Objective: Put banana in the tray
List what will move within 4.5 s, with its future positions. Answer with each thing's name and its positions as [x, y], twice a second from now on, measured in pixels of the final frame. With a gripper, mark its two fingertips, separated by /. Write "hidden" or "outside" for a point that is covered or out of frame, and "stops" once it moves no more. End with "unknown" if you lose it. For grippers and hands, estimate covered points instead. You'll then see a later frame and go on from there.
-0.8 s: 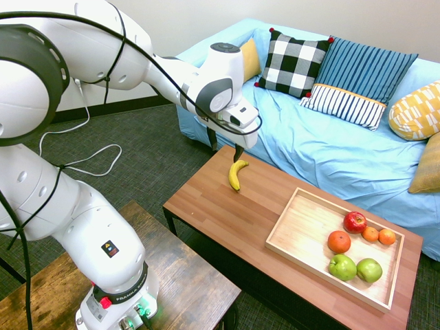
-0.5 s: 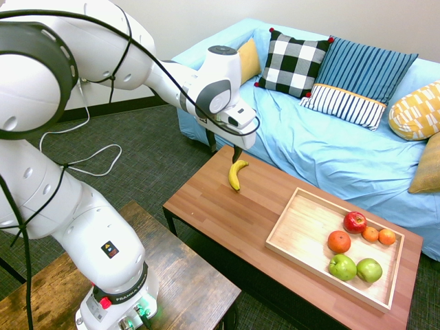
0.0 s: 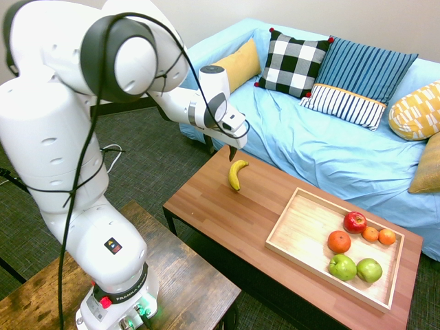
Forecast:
yellow banana: [236, 174] [236, 174] [236, 174] [236, 174] [236, 175] [247, 165] [274, 189] [302, 215] [303, 220] [302, 224]
gripper: [231, 159]/[214, 151] [238, 167]/[223, 161] [243, 174]/[229, 167] [243, 176]/[231, 169] [241, 174]/[234, 170] [250, 162]/[246, 159] [291, 186]/[286, 181] [309, 211]/[305, 206] [308, 223]/[304, 218] [308, 223]/[303, 217]

